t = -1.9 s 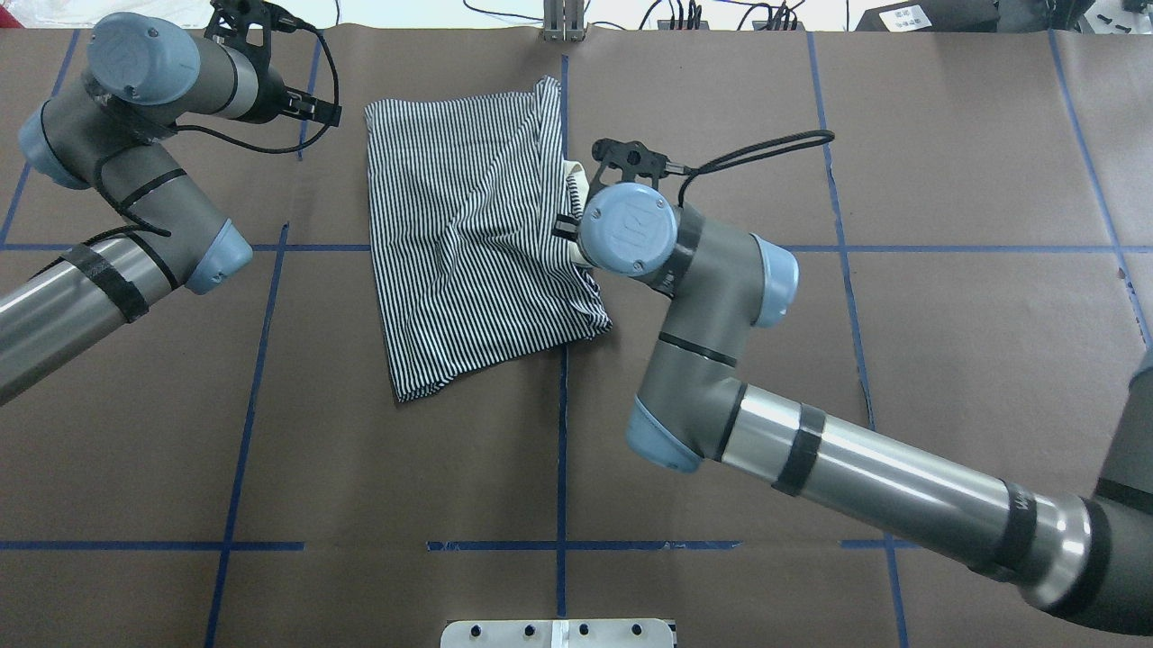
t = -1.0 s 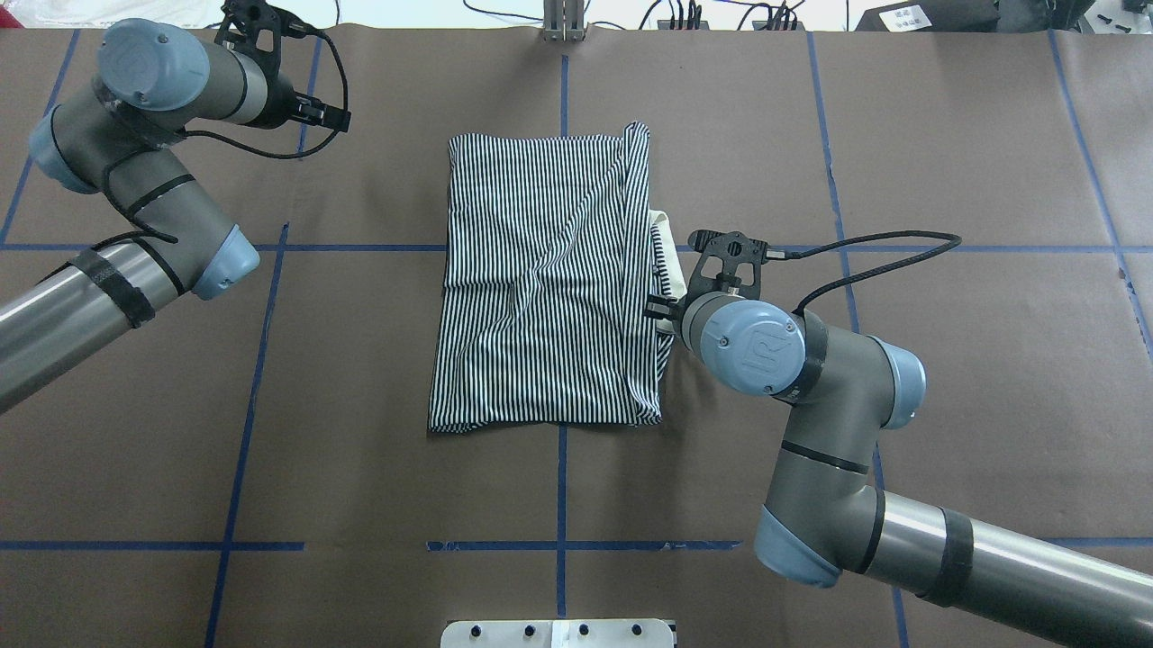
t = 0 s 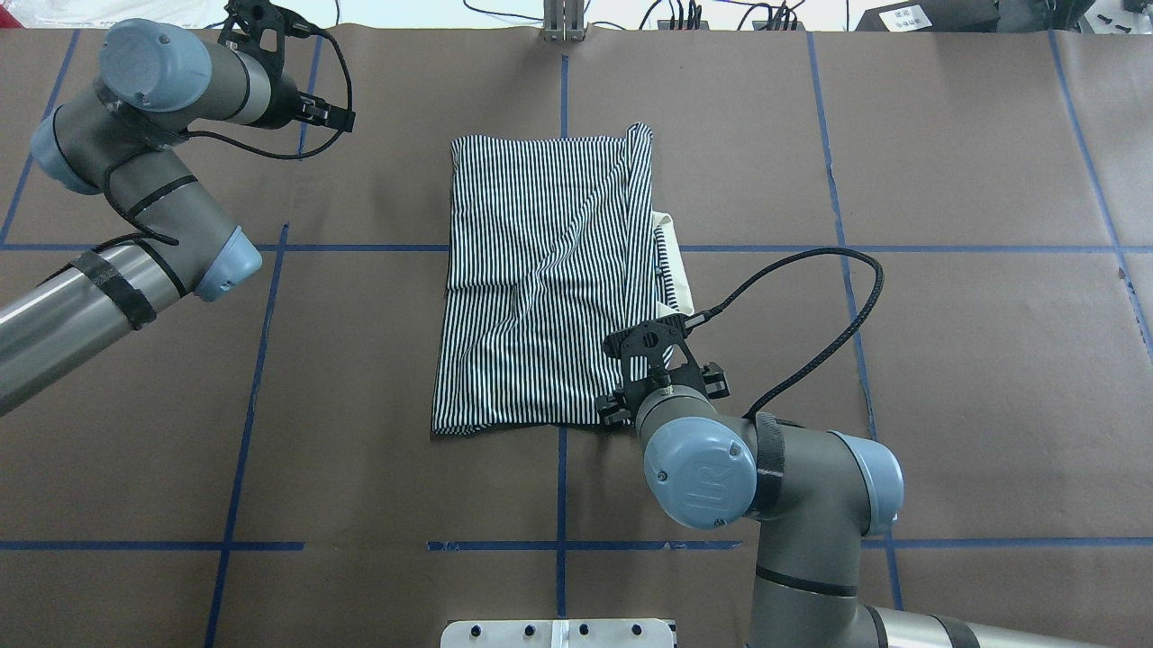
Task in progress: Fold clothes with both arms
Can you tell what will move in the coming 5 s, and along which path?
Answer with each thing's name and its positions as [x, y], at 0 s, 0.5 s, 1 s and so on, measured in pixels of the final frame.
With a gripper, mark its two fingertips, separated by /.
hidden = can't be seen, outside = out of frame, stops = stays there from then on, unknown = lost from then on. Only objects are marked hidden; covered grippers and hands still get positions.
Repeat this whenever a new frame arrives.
robot's left gripper: [292, 102]/[349, 121] [291, 102]/[348, 122] [290, 103]/[348, 122] [291, 104]/[349, 123] [292, 103]/[350, 123] [292, 103]/[349, 122] [303, 105]/[360, 122] [365, 162]/[424, 164] [410, 298]/[470, 282] [445, 366]/[481, 349] [447, 390]/[482, 375]
robot's right gripper: [621, 388]/[684, 370] [626, 411]/[672, 391] [629, 415]/[663, 399] [649, 388]/[650, 387] [689, 389]/[691, 388] [702, 417]/[713, 415] [666, 408]/[730, 396] [659, 355]/[729, 352] [657, 336]/[725, 342] stops

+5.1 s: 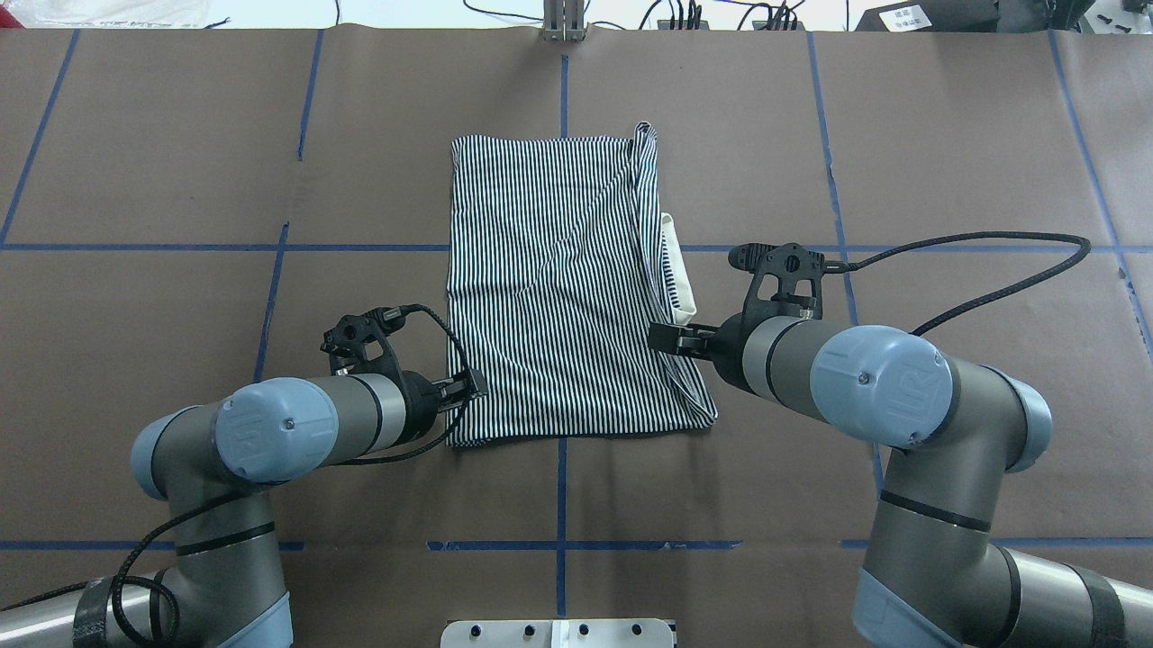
robot's left gripper: [448, 398]/[482, 383] [449, 417]/[484, 403] [445, 428]/[481, 415] [446, 435]/[483, 422] [453, 434]/[479, 424] [466, 430]/[467, 429] [471, 431]/[473, 430] stops
robot's right gripper: [660, 332]/[728, 340] [662, 333]/[730, 340] [663, 333]/[731, 340] [664, 333]/[732, 341] [665, 333]/[733, 341] [664, 335]/[731, 346] [645, 338]/[703, 363] [651, 343]/[713, 345] [664, 362]/[709, 348] [667, 383]/[699, 368] [670, 392]/[695, 380]

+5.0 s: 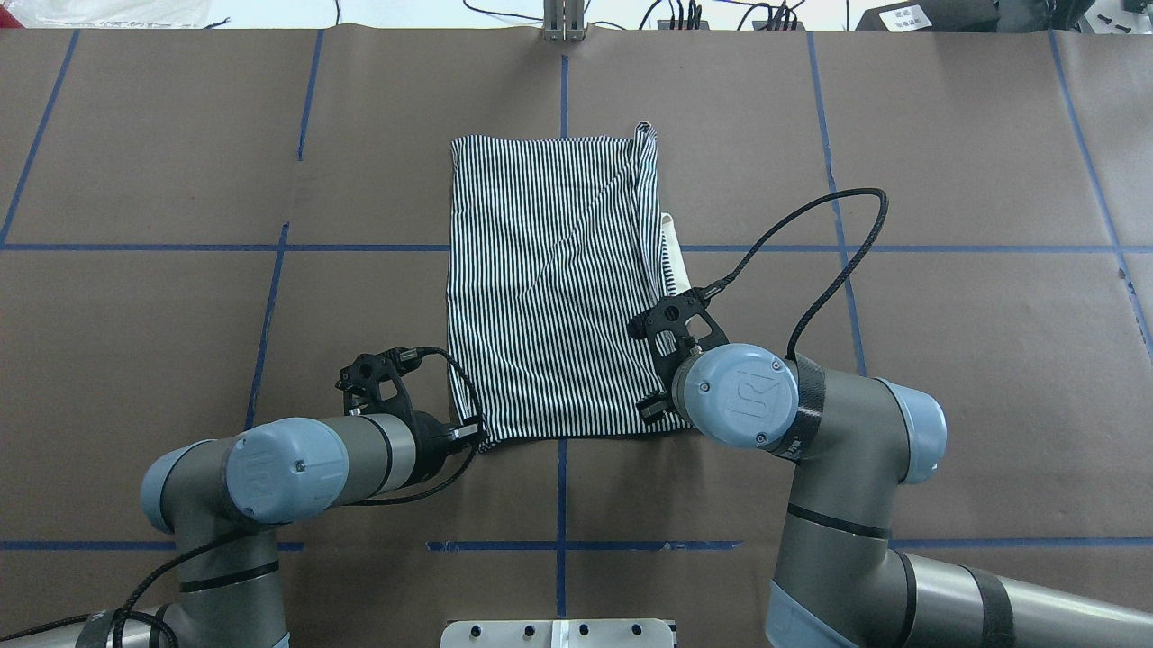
robot's right gripper: [670, 392]/[695, 380] [680, 396]/[705, 383] [686, 395]/[700, 388] [687, 399]/[698, 393] [689, 400]/[700, 395] [700, 395]/[701, 395] [725, 398]/[726, 398] [727, 402]/[737, 400] [682, 384]/[739, 379] [648, 357]/[704, 389] [658, 375]/[705, 407]

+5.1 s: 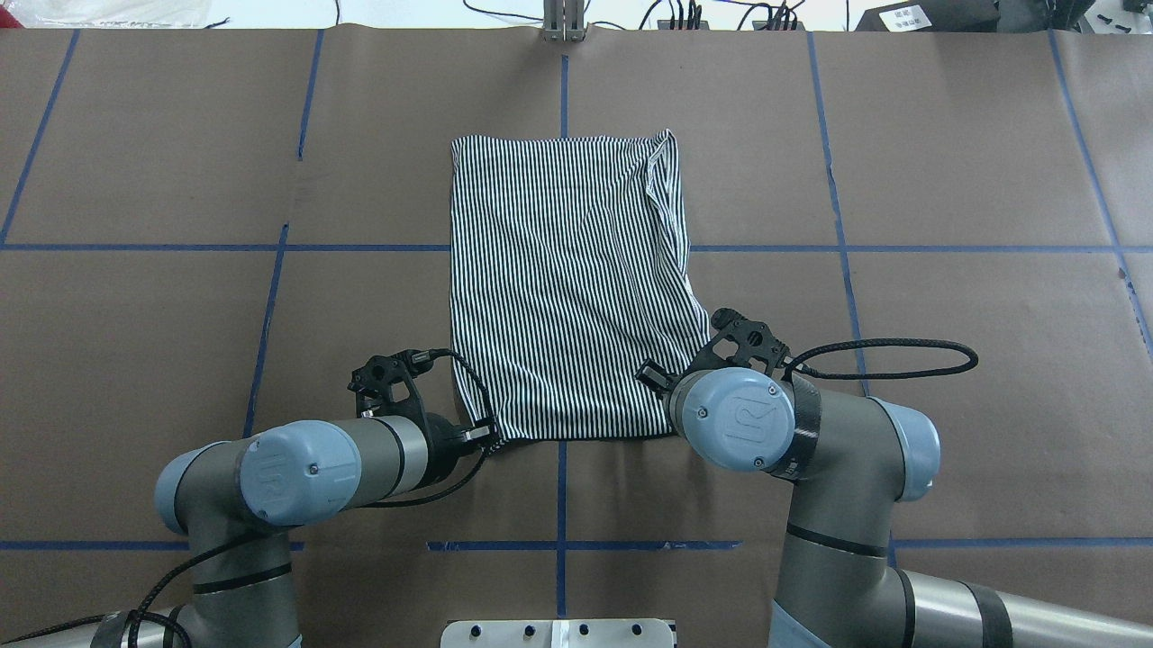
striped shirt: [573, 292] [573, 292] [573, 292] [573, 292] [573, 292] [573, 292] [576, 321] [579, 346] [579, 332] [577, 305] [574, 296]
robot's left gripper: [487, 435]/[489, 435] [485, 437]/[487, 436] [485, 437]/[487, 436] [485, 437]/[487, 436] [485, 437]/[486, 437] [485, 438]/[487, 437] [495, 441]/[496, 440] [480, 460]/[482, 459] [470, 404]/[472, 404] [457, 288]/[459, 287] [458, 221]/[460, 220]
robot's right gripper: [658, 381]/[704, 413] [652, 393]/[695, 424] [647, 391]/[688, 423] [653, 396]/[676, 415] [654, 395]/[671, 409] [659, 399]/[661, 401] [654, 393]/[655, 394] [675, 421]/[676, 423] [678, 412]/[680, 413] [657, 321]/[659, 323] [637, 229]/[639, 231]

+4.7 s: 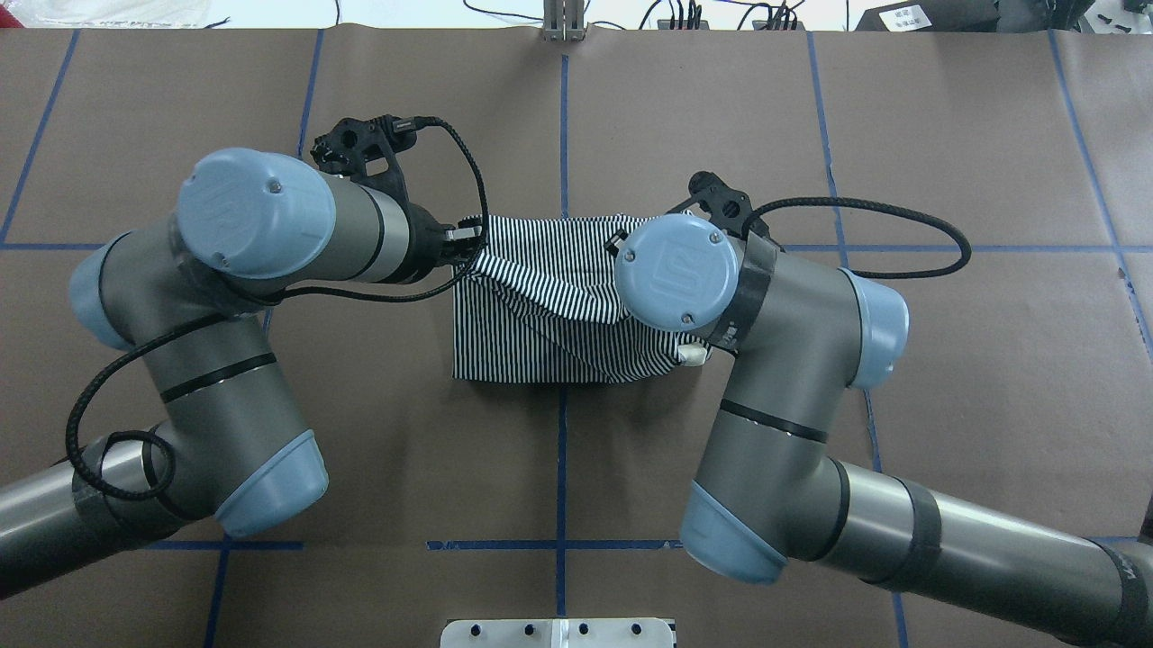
striped shirt: [576, 301] [572, 292] [569, 283] [569, 282] [569, 280] [570, 277] [580, 261] stops
robot's left gripper: [460, 253]/[462, 252] [456, 208]/[458, 207] [454, 208]/[456, 208] [434, 214]/[471, 209] [419, 214]/[481, 212] [420, 215]/[481, 213] [420, 217]/[481, 215] [428, 219]/[489, 216] [440, 208]/[500, 205] [395, 197]/[455, 198] [363, 174]/[423, 179]
robot's right gripper: [650, 279]/[651, 281] [628, 203]/[630, 205] [630, 194]/[631, 196] [608, 195]/[639, 214] [570, 224]/[628, 247] [603, 235]/[662, 243] [680, 178]/[740, 182] [670, 148]/[734, 155] [677, 155]/[743, 163] [684, 160]/[749, 168] [686, 163]/[751, 170]

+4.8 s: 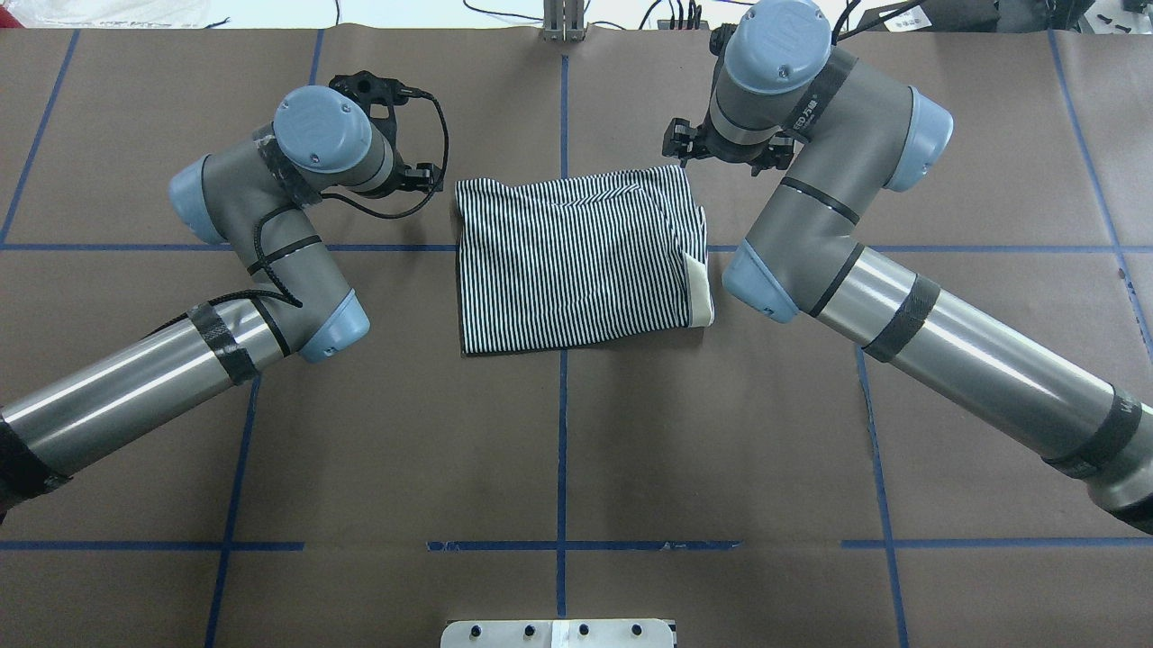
robot's left gripper: [368, 184]/[429, 188] [357, 154]/[420, 160] [210, 148]/[283, 171] outside outside outside outside outside stops
robot's right gripper: [686, 162]/[751, 169] [705, 163]/[772, 168] [881, 169]/[959, 159] outside outside outside stops

